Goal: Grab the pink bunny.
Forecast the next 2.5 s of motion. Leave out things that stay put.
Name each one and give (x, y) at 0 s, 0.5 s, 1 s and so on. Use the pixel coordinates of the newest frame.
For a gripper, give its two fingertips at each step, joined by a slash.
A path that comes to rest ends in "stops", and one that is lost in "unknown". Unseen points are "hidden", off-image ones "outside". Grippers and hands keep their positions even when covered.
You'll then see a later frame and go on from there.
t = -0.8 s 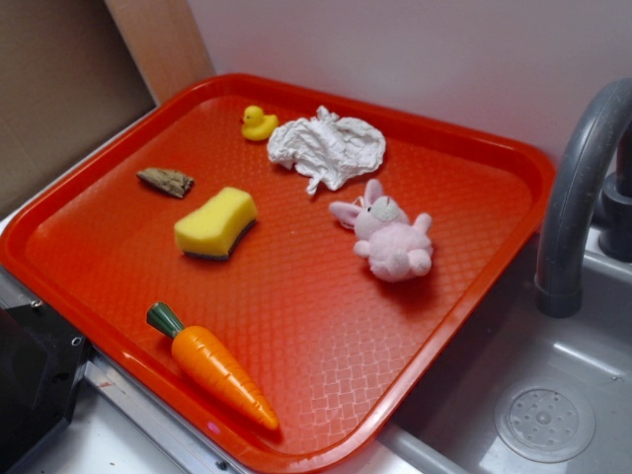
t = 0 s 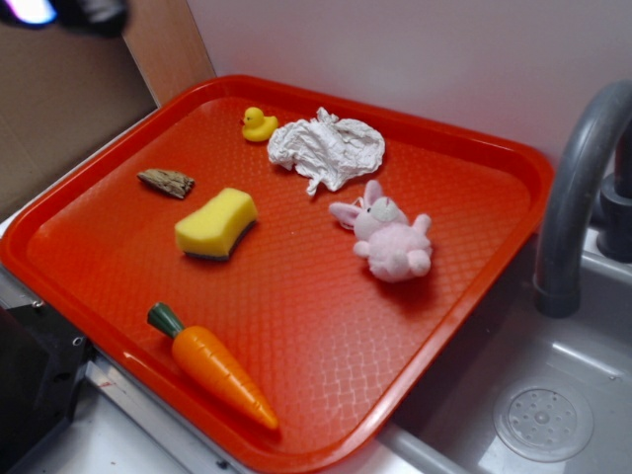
pink plush bunny: (389, 237) (389, 237) (389, 237) (372, 225) (344, 205) (322, 190)
black robot gripper: outside outside (306, 205)/(409, 190) (300, 198)/(397, 186) (289, 186)/(377, 180) (280, 176)/(361, 175)

